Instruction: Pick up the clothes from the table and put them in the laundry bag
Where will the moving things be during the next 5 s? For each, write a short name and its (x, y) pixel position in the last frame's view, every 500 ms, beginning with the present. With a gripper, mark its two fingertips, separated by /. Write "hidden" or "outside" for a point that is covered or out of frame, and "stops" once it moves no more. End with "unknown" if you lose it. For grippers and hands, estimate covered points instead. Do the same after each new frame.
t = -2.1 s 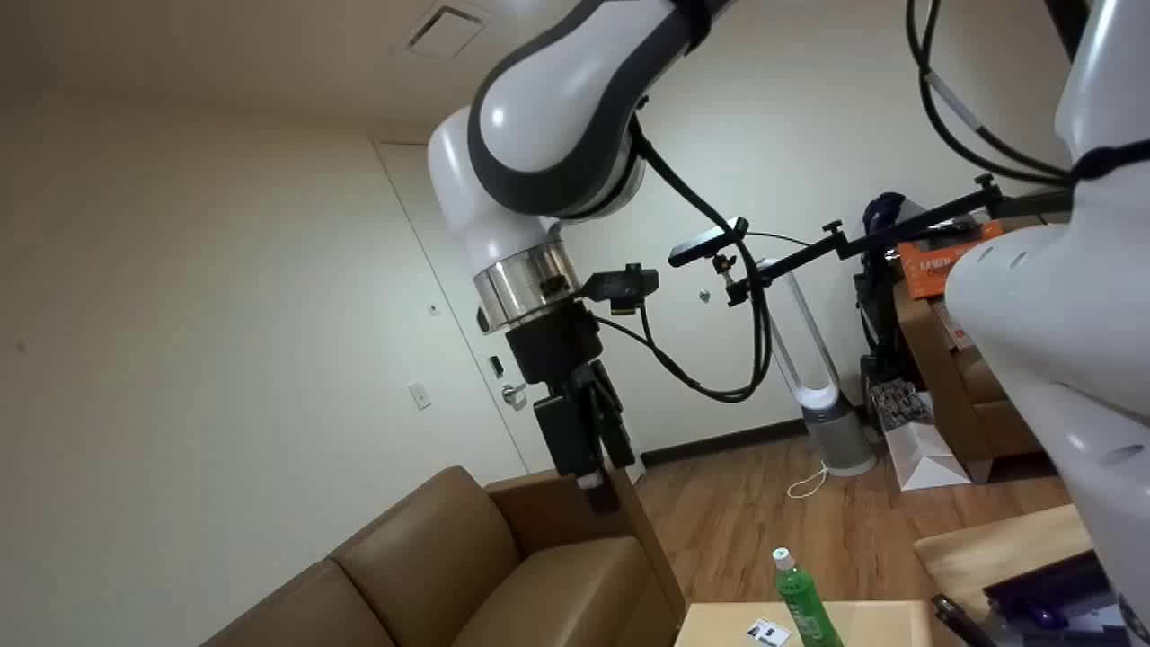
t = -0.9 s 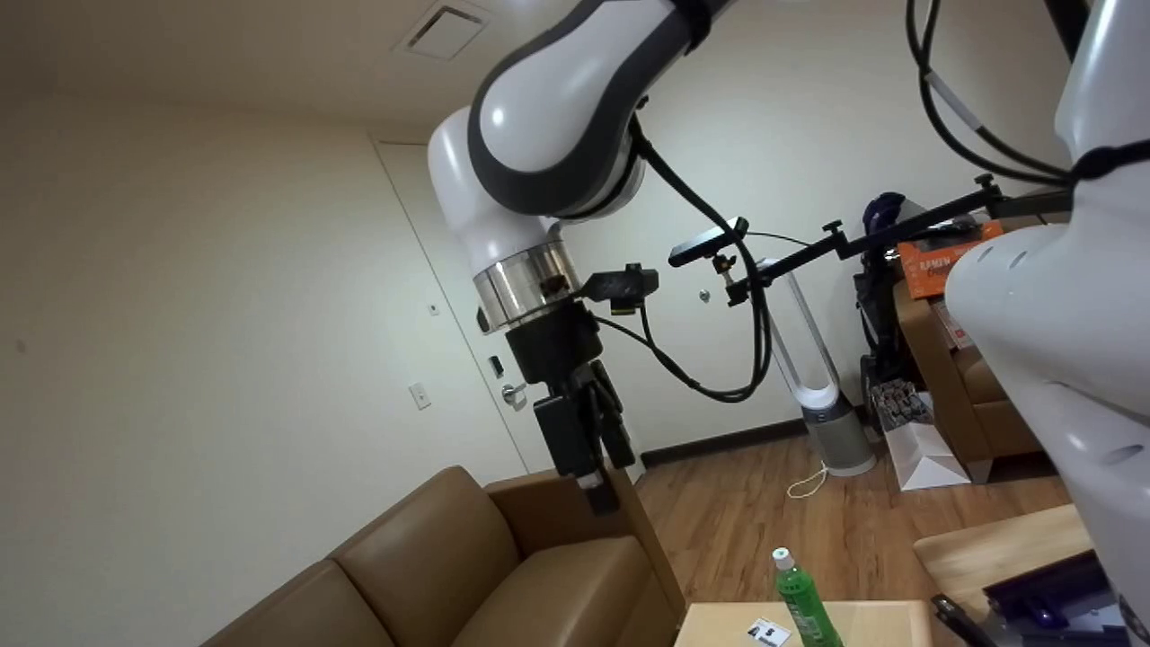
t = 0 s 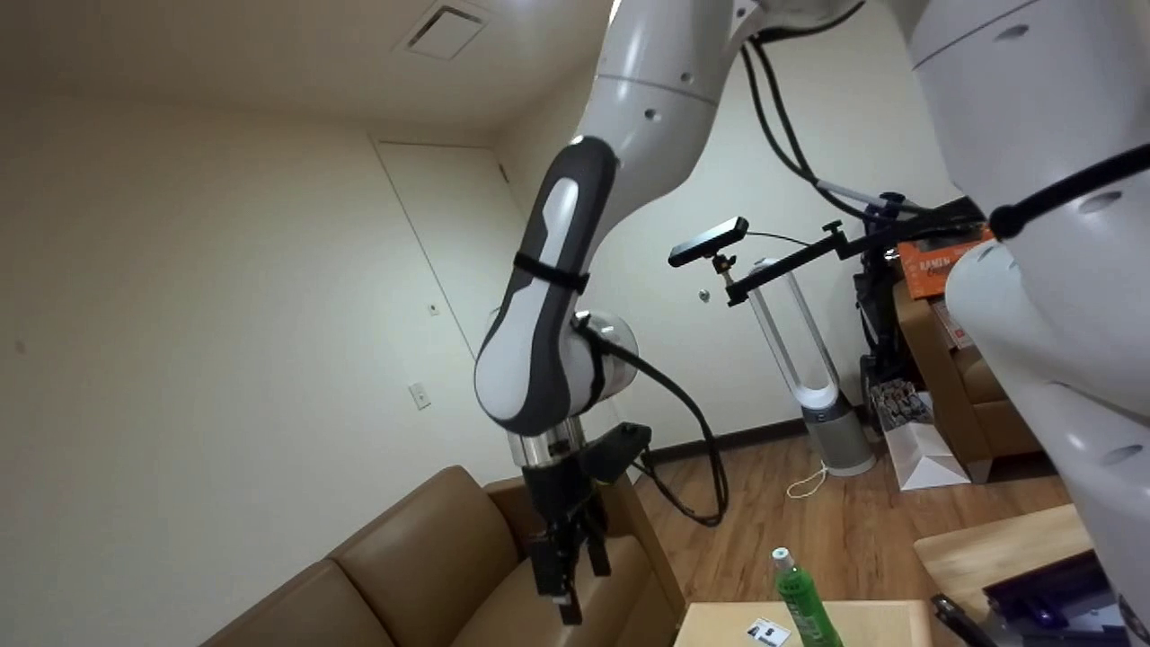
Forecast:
gripper: (603, 577)/(575, 621) outside outside outside outside outside outside outside outside outside outside

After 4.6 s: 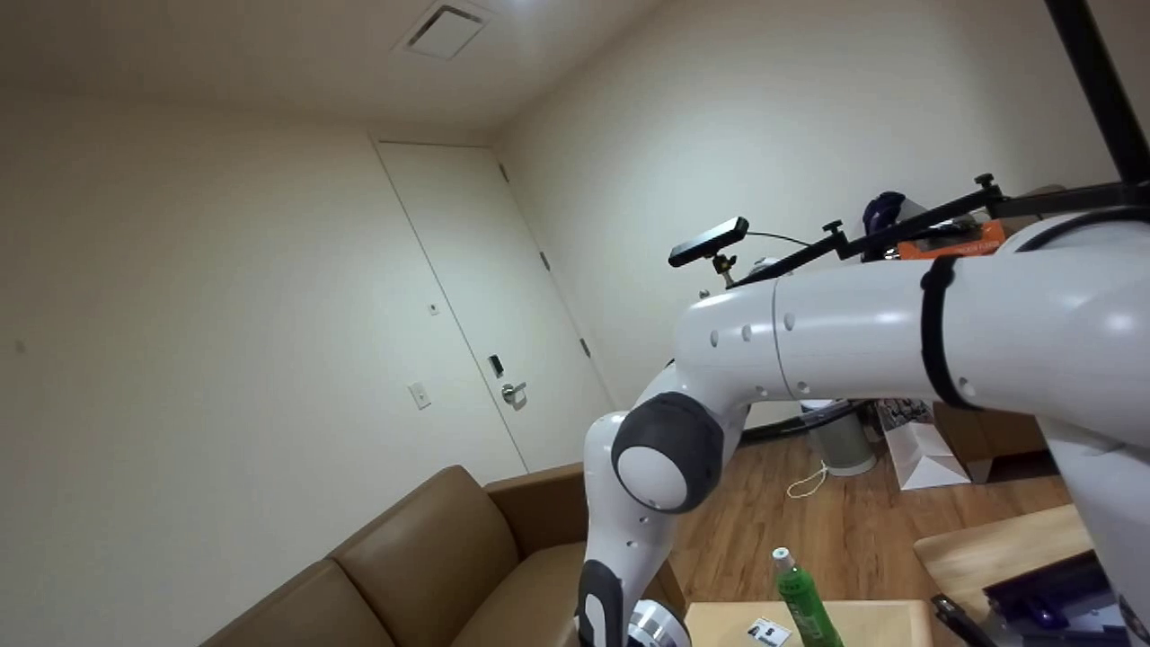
light blue garment: hidden hidden hidden (663, 630) (627, 605) (618, 593) (582, 560) (557, 534) (563, 536) (553, 522) (521, 484)
dark navy garment: hidden hidden hidden hidden (717, 642) hidden hidden (625, 623) (641, 626) (649, 626) (631, 611)
gripper: outside outside outside (665, 632)/(660, 640) (605, 537)/(600, 544) (605, 530)/(600, 537) (571, 504)/(567, 511) (541, 449)/(537, 456) (551, 463)/(546, 470) (530, 432)/(527, 439) (480, 353)/(478, 359)

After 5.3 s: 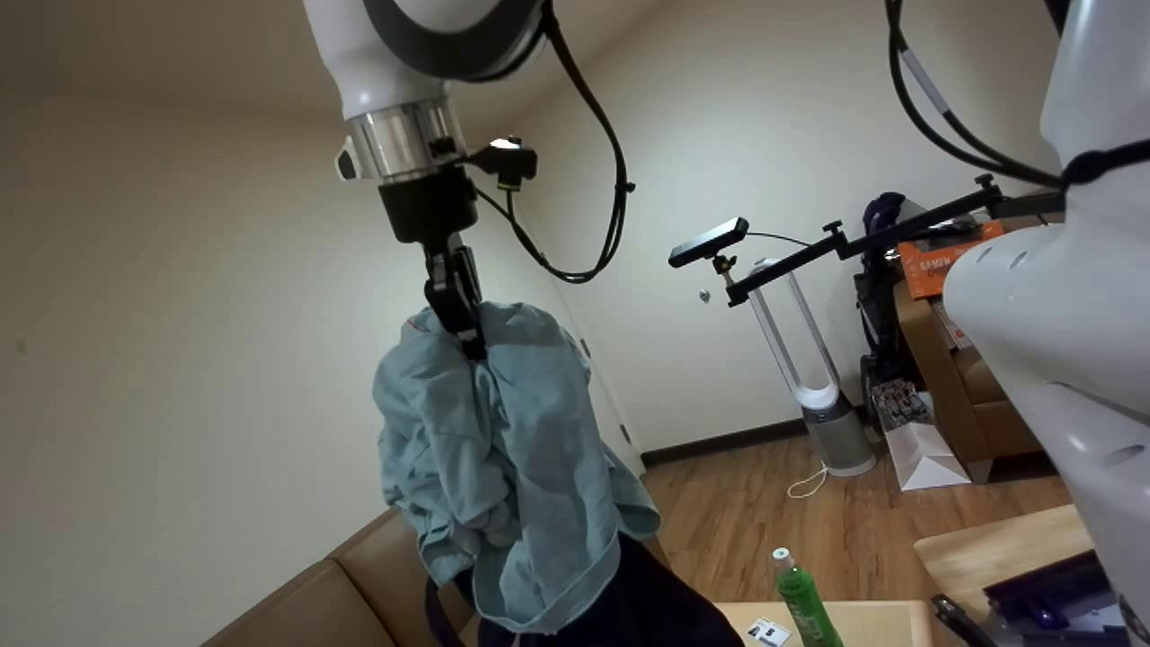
light blue garment: (505, 464) (480, 438) (256, 401) (244, 539) (402, 620) (478, 633) hidden hidden hidden hidden hidden
dark navy garment: (611, 602) (608, 573) (406, 583) (350, 625) hidden hidden hidden hidden hidden hidden hidden
gripper: (480, 350)/(479, 357) (460, 334)/(458, 341) (276, 247)/(269, 252) (217, 460)/(208, 472) (405, 595)/(402, 610) outside outside outside outside outside outside

